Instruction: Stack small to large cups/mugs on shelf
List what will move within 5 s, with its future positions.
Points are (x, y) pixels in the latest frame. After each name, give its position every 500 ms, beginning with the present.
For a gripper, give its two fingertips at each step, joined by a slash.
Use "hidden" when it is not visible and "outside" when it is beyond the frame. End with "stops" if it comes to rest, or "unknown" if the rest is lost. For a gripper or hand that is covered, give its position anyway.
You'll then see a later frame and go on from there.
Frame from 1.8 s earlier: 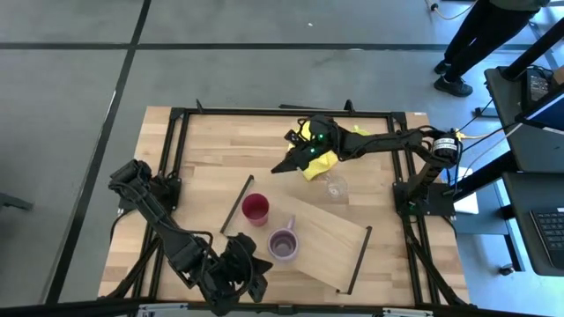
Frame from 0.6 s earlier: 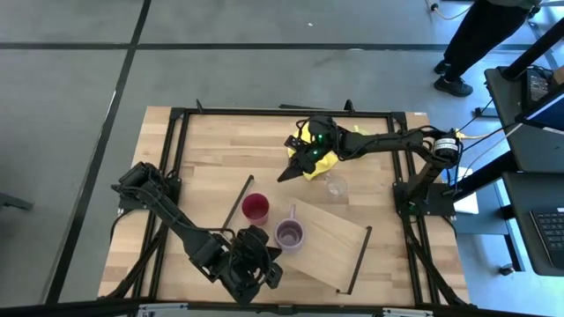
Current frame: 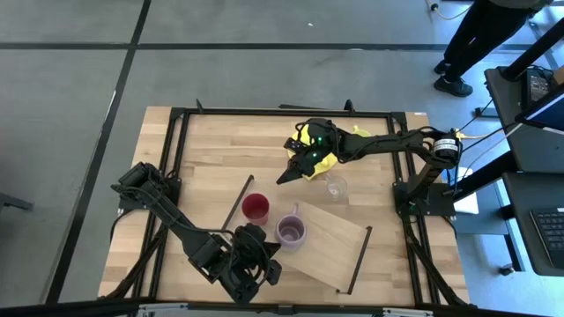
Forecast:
robot's left gripper: (280, 244)/(280, 244) (279, 244)/(279, 244) (278, 240)/(278, 240) (277, 251)/(277, 251) stops
robot's right gripper: (277, 183)/(277, 183) (277, 183)/(277, 183) (277, 182)/(277, 182) (276, 177)/(276, 177) (310, 186)/(310, 186) (325, 212)/(325, 212) (321, 233)/(321, 233) (309, 238)/(309, 238) (302, 234)/(302, 234) (299, 228)/(299, 228) (296, 232)/(296, 232)

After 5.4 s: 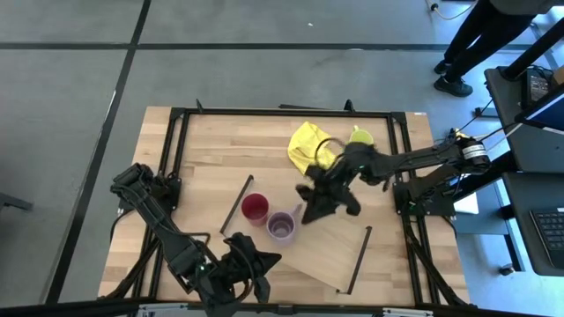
lime green mug: (360, 143) (360, 143) (360, 143) (360, 143) (360, 143) (360, 143) (360, 143) (360, 143) (358, 140) (360, 129) (359, 121)
robot's left gripper: (281, 255)/(281, 255) (292, 240)/(292, 240) (295, 230)/(295, 230) (283, 193)/(286, 199) (254, 176)/(258, 181) (247, 170)/(251, 175) (256, 169)/(260, 174) (258, 169)/(261, 173) (259, 166)/(263, 171) (253, 148)/(258, 153) (246, 134)/(249, 139)
robot's right gripper: (304, 225)/(303, 224) (289, 160)/(288, 159) (304, 170)/(302, 169) (296, 143)/(292, 140) (343, 114)/(349, 110) (360, 130)/(370, 127) (366, 139)/(377, 138) (365, 144)/(374, 144) (366, 141)/(368, 141) (368, 126)/(369, 126) (379, 118)/(379, 118)

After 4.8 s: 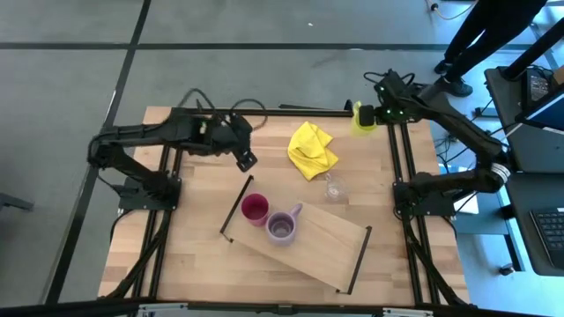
lime green mug: (365, 119) (349, 124) (334, 129) (325, 148) (325, 177) (332, 203) (332, 227) (324, 234) (319, 238) stops
robot's left gripper: (246, 137)/(249, 142) (229, 124)/(232, 129) (223, 123)/(225, 127) (222, 121)/(224, 125) (222, 120)/(224, 125) (222, 120)/(224, 125) (224, 122)/(226, 127) stops
robot's right gripper: (376, 120)/(377, 120) (369, 121)/(369, 121) (347, 131)/(347, 131) (341, 155)/(341, 155) (342, 178)/(343, 178) (354, 213)/(355, 214) (350, 225)/(351, 225) (342, 232)/(342, 233) (336, 236)/(338, 236) (325, 235)/(333, 237) (333, 219)/(341, 220)

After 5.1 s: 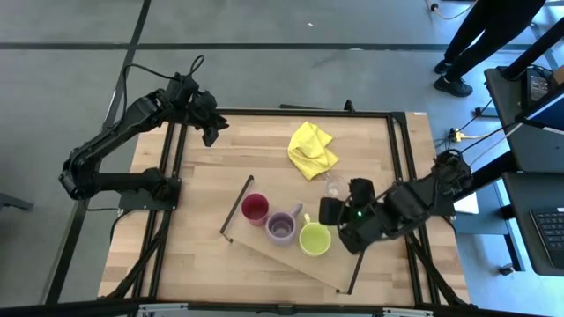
robot's left gripper: (227, 122)/(229, 126) (227, 122)/(229, 126) (227, 122)/(229, 125) (234, 119)/(236, 122) (235, 118)/(237, 121) (235, 118)/(237, 121) (235, 118)/(237, 121) (236, 118)/(237, 121) (240, 118)/(241, 121) stops
robot's right gripper: (331, 213)/(339, 214) (323, 194)/(324, 194) (312, 197)/(312, 197) (312, 199)/(312, 199) (320, 201)/(320, 200) (323, 202)/(323, 202) (320, 213)/(326, 208) (321, 223)/(325, 217) (318, 230)/(322, 224) stops

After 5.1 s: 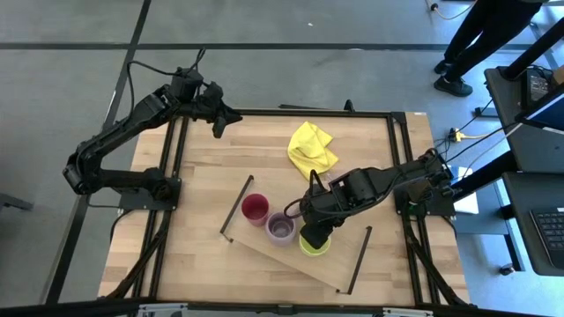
robot's left gripper: (241, 115)/(242, 119) (241, 115)/(242, 119) (242, 117)/(243, 121) (242, 118)/(243, 122) (242, 118)/(243, 122) (242, 120)/(243, 124) (243, 121)/(243, 125) (243, 121)/(243, 125) (244, 135)/(243, 138) (248, 153)/(246, 157) (249, 151)/(248, 155)
robot's right gripper: (319, 229)/(324, 224) (322, 231)/(323, 231) (327, 238)/(328, 237) (330, 236)/(331, 236) (327, 237)/(329, 237) (322, 236)/(328, 235) (320, 233)/(327, 232) (328, 226)/(334, 226) (329, 156)/(333, 155) (347, 154)/(353, 151) (346, 174)/(351, 171)

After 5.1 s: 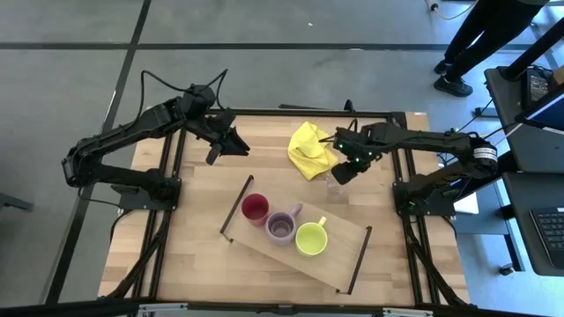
clear glass mug: (336, 188) (336, 188) (336, 188) (336, 188) (337, 188) (337, 185) (342, 176) (351, 193) (351, 222) (346, 238) (341, 253)
robot's right gripper: (347, 176)/(351, 173) (342, 178)/(346, 175) (340, 180)/(344, 177) (340, 180)/(344, 178) (343, 185)/(347, 182) (343, 180)/(343, 180) (360, 165)/(360, 165) (364, 194)/(364, 194) (375, 224)/(375, 224) (366, 243)/(367, 243) (361, 255)/(362, 255)

